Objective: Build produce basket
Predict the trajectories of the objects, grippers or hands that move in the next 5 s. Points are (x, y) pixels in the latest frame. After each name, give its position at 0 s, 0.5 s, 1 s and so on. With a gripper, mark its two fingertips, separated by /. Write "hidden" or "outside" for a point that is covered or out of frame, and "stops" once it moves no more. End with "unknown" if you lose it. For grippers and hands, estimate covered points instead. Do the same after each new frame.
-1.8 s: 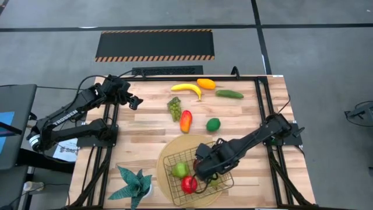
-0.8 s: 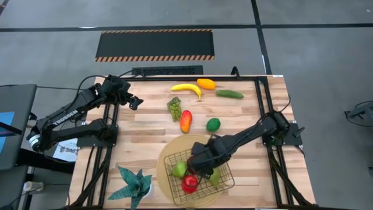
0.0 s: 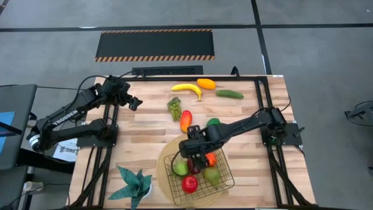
wire basket: (198, 175) (198, 175) (199, 175) (194, 172) (191, 170) stops
light green apple: (181, 168) (180, 170) (180, 169) (177, 166) (174, 163) stops
bright red pomegranate: (189, 184) (189, 184) (189, 183) (184, 182) (180, 180) stops
green pear: (212, 176) (212, 176) (212, 176) (208, 178) (204, 177) stops
dark green lime: (213, 124) (213, 124) (213, 124) (213, 124) (213, 124) (213, 124) (213, 124) (213, 124) (212, 122) (211, 120) (204, 135)
robot's right gripper: (194, 156)/(191, 140) (195, 149)/(193, 137) (195, 148)/(194, 144) (193, 148)/(193, 146) (193, 148)/(193, 143) (188, 149)/(187, 135) (211, 127)/(211, 113) (217, 130)/(214, 118) (215, 130)/(211, 119) (213, 128)/(211, 120) (203, 128)/(203, 117)

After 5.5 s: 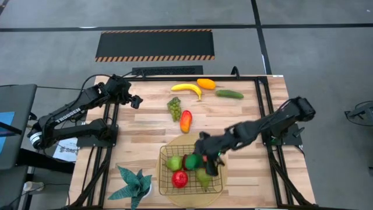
dark green lime: (193, 162) (192, 178) stops
green cucumber: (230, 94) (230, 94) (230, 94) (230, 94) (230, 94) (229, 94) (227, 94) (221, 94) (206, 122) (197, 148) (195, 158)
robot's right gripper: (195, 168)/(193, 157) (193, 184)/(191, 171) (194, 184)/(193, 168) (213, 118)/(216, 103) (228, 100)/(232, 89) (228, 100)/(232, 90) (229, 98)/(230, 96) (223, 98)/(225, 94) (202, 132)/(203, 127) (196, 158)/(195, 152) (201, 164)/(200, 157)

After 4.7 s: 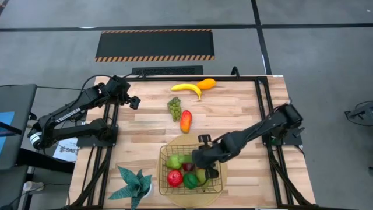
green cucumber: (194, 159) (196, 157) (196, 155) (197, 153) stops
robot's left gripper: (130, 96)/(141, 101) (130, 96)/(140, 101) (130, 96)/(141, 101) (130, 96)/(141, 100) (128, 95)/(140, 98) (127, 94)/(139, 95) (149, 85)/(157, 85) (178, 75)/(188, 80) (188, 81)/(197, 88) (191, 84)/(197, 88) (185, 70)/(185, 70)
robot's right gripper: (199, 163)/(198, 156) (201, 163)/(199, 154) (196, 155)/(194, 142) (205, 88)/(211, 78) (215, 76)/(215, 67) (215, 81)/(215, 73) (219, 67)/(222, 58) (224, 68)/(226, 60) (227, 73)/(230, 66) stops

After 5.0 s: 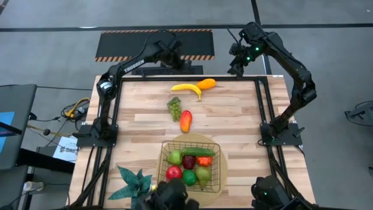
bright red pomegranate: (174, 173) (174, 173) (174, 173) (174, 173) (172, 172) (170, 171) (167, 169) (165, 166) stops
small orange pumpkin: (205, 159) (205, 159) (205, 159) (205, 159) (204, 161) (204, 162) (203, 166) (201, 170) stops
green pear: (203, 176) (203, 176) (203, 176) (203, 176) (201, 177) (200, 178) (196, 181) (192, 183) stops
dark green lime: (189, 177) (189, 177) (189, 177) (189, 177) (187, 177) (185, 177) (181, 176) (177, 176) stops
green cucumber: (198, 152) (198, 152) (198, 152) (198, 152) (199, 153) (199, 153) (199, 157) (199, 160) stops
yellow-orange mango: (206, 84) (206, 84) (206, 84) (206, 85) (205, 86) (204, 88) (198, 94) (193, 98) stops
yellow banana: (188, 89) (188, 89) (188, 89) (188, 89) (188, 89) (187, 90) (184, 90) (180, 91) stops
robot's left gripper: (185, 70)/(185, 70) (183, 69)/(183, 69) (186, 79)/(186, 79) (185, 82)/(185, 82) (184, 85)/(184, 85) (187, 82)/(187, 82) (190, 93)/(190, 93) (193, 97)/(193, 97) (171, 88)/(175, 90) (155, 81)/(164, 88) (150, 81)/(159, 90)
robot's right gripper: (227, 73)/(230, 65) (226, 76)/(230, 70) (215, 72)/(219, 65) (210, 80)/(212, 73) (212, 93)/(210, 85) (214, 78)/(215, 70) (207, 92)/(206, 85) (208, 90)/(206, 82) (195, 87)/(202, 82) (193, 96)/(203, 91) (189, 92)/(201, 90)

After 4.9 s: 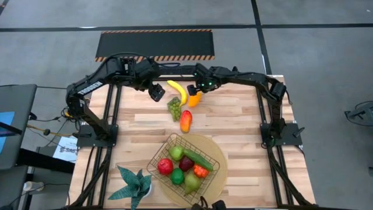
wire basket: (184, 169) (184, 169) (184, 169) (184, 169) (184, 169) (184, 169) (184, 169) (186, 170) (195, 175) stops
light green apple: (177, 153) (177, 153) (177, 153) (177, 153) (177, 153) (177, 153) (177, 153) (178, 154) (186, 161) stops
bright red pomegranate: (165, 166) (165, 166) (165, 166) (165, 166) (165, 166) (165, 166) (165, 166) (167, 168) (177, 174) stops
dark red apple: (186, 163) (186, 163) (186, 163) (186, 163) (186, 163) (186, 163) (186, 163) (188, 164) (197, 169) stops
small orange pumpkin: (201, 170) (201, 170) (201, 170) (201, 170) (201, 170) (201, 170) (201, 171) (203, 173) (212, 178) stops
green pear: (192, 183) (192, 183) (192, 183) (192, 183) (192, 183) (192, 183) (192, 183) (194, 185) (204, 191) stops
dark green lime: (177, 176) (177, 176) (177, 176) (177, 176) (177, 176) (177, 176) (177, 176) (180, 178) (190, 185) stops
green cucumber: (199, 160) (199, 160) (199, 160) (199, 160) (199, 160) (199, 160) (199, 160) (201, 161) (210, 168) stops
yellow-orange mango: (194, 98) (192, 100) (195, 98) (197, 108) (197, 136) (196, 163) (197, 169) (197, 172) (207, 178) stops
robot's left gripper: (150, 81)/(159, 89) (150, 81)/(158, 91) (150, 81)/(158, 91) (149, 80)/(157, 89) (149, 88)/(155, 97) (155, 118)/(162, 123) (155, 133)/(163, 138) (155, 146)/(162, 152) (169, 164)/(175, 169) (164, 152)/(169, 156) (154, 138)/(161, 142)
robot's right gripper: (191, 93)/(203, 90) (187, 98)/(199, 98) (192, 99)/(200, 98) (193, 101)/(198, 98) (186, 141)/(188, 133) (196, 170)/(195, 160) (200, 175)/(198, 162) (198, 175)/(197, 161) (201, 159)/(203, 145) (184, 118)/(194, 113) (178, 119)/(189, 116)

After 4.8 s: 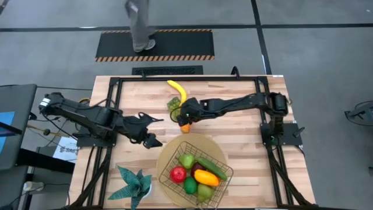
red-orange mango: (186, 121) (186, 121) (184, 121) (182, 135) (185, 154) (188, 161) (189, 168) (189, 172) stops
robot's left gripper: (157, 141)/(162, 145) (154, 137)/(160, 142) (154, 136)/(160, 141) (153, 135)/(160, 141) (153, 134)/(159, 139) (153, 133)/(160, 138) (153, 127)/(161, 131) (144, 121)/(151, 125) (139, 117)/(147, 120) (155, 100)/(162, 104) (162, 98)/(169, 100)
robot's right gripper: (181, 119)/(192, 115) (182, 122)/(192, 119) (185, 126)/(191, 122) (183, 142)/(188, 135) (186, 168)/(190, 159) (189, 168)/(195, 156) (178, 139)/(187, 127) (172, 108)/(184, 103) (185, 100)/(196, 92) (191, 84)/(201, 76) (182, 90)/(191, 82)

